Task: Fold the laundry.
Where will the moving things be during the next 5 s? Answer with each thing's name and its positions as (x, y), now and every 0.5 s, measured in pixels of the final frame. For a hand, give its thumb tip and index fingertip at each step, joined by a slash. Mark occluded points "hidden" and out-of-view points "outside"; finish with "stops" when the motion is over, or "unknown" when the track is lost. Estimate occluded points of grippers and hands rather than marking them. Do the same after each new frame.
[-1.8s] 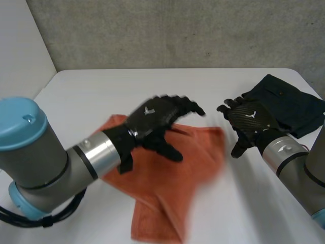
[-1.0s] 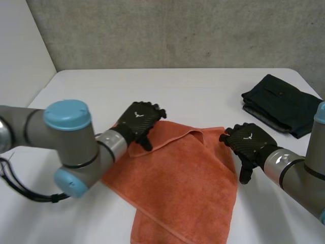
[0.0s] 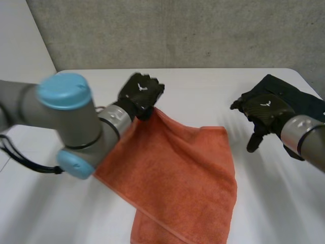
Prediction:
orange towel: (171, 173) (165, 171) (160, 163) (145, 41) (170, 125) (173, 123) (173, 119) (179, 108) (179, 86) (172, 60) (169, 100)
left robot hand: (148, 115)/(158, 98) (126, 116)/(138, 95) (106, 94)/(114, 75) outside (117, 151)/(125, 136) (100, 137)/(106, 123) (91, 128)/(97, 116) (76, 92)/(80, 79) (68, 64)/(72, 52) (72, 57)/(77, 48) (79, 120)/(87, 99)
right robot hand: (251, 149)/(232, 107) (216, 152)/(193, 118) (199, 120)/(190, 108) (238, 12)/(239, 2) (222, 170)/(202, 129) (227, 172)/(217, 132) (232, 153)/(228, 130) (264, 99)/(255, 84) (272, 66)/(259, 50) (252, 57)/(240, 40) (244, 121)/(235, 107)

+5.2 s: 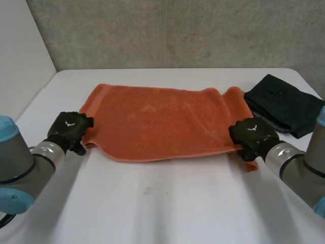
orange towel: (169, 123) (169, 123) (169, 123) (170, 118) (169, 119) (170, 126) (170, 131) (171, 141) (172, 151) (174, 155) (176, 150)
left robot hand: (83, 152)/(92, 125) (93, 154)/(98, 129) (102, 141)/(101, 123) (93, 128)/(90, 114) (72, 132)/(74, 119) (67, 125)/(68, 114) (65, 127)/(68, 115) (67, 134)/(72, 120) (68, 141)/(77, 126) (74, 144)/(84, 124) (86, 143)/(95, 110)
right robot hand: (242, 154)/(234, 141) (246, 150)/(241, 138) (247, 148)/(243, 137) (248, 147)/(244, 136) (246, 155)/(239, 129) (253, 173)/(248, 135) (258, 176)/(250, 150) (268, 166)/(257, 144) (278, 157)/(263, 138) (283, 155)/(266, 136) (278, 164)/(263, 138)

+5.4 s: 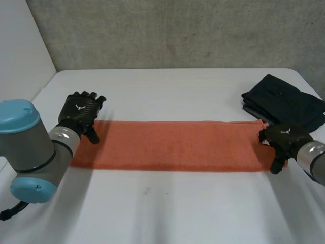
orange towel: (178, 146) (179, 145) (223, 154) (194, 152) (181, 152) (181, 152) (179, 151) (174, 153) (174, 156) (175, 159) (176, 162)
left robot hand: (96, 141)/(104, 99) (98, 144)/(106, 102) (99, 145)/(107, 102) (96, 139)/(104, 96) (114, 141)/(125, 96) (148, 158)/(160, 134) (138, 152)/(148, 132) (121, 168)/(134, 144) (120, 161)/(133, 131) (131, 139)/(141, 102) (140, 130)/(150, 88)
right robot hand: (274, 171)/(261, 139) (283, 160)/(277, 148) outside (121, 175)/(99, 160) (169, 151)/(147, 108) (231, 182)/(215, 139) (229, 181)/(214, 137) (225, 177)/(218, 153) (213, 170)/(206, 145) (196, 161)/(186, 121) (188, 157)/(175, 108)

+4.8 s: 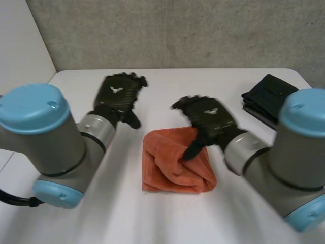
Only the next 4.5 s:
orange towel: (176, 162) (175, 162) (173, 163) (173, 163) (173, 163) (168, 155) (193, 143) (226, 129) (255, 115) (281, 102)
left robot hand: (137, 126)/(146, 85) (144, 136)/(156, 93) (151, 146)/(166, 101) (155, 139)/(176, 88) (156, 137)/(179, 85) (156, 138)/(178, 87) (156, 138)/(178, 87) (155, 137)/(177, 85) (154, 137)/(174, 87) (152, 138)/(171, 89)
right robot hand: (186, 156)/(173, 106) (191, 159)/(178, 110) (196, 161)/(182, 115) (192, 193)/(174, 147) (187, 199)/(168, 154) (183, 184)/(166, 146) (206, 163)/(190, 132) (235, 141)/(221, 116) (266, 123)/(254, 101) (297, 109)/(287, 88)

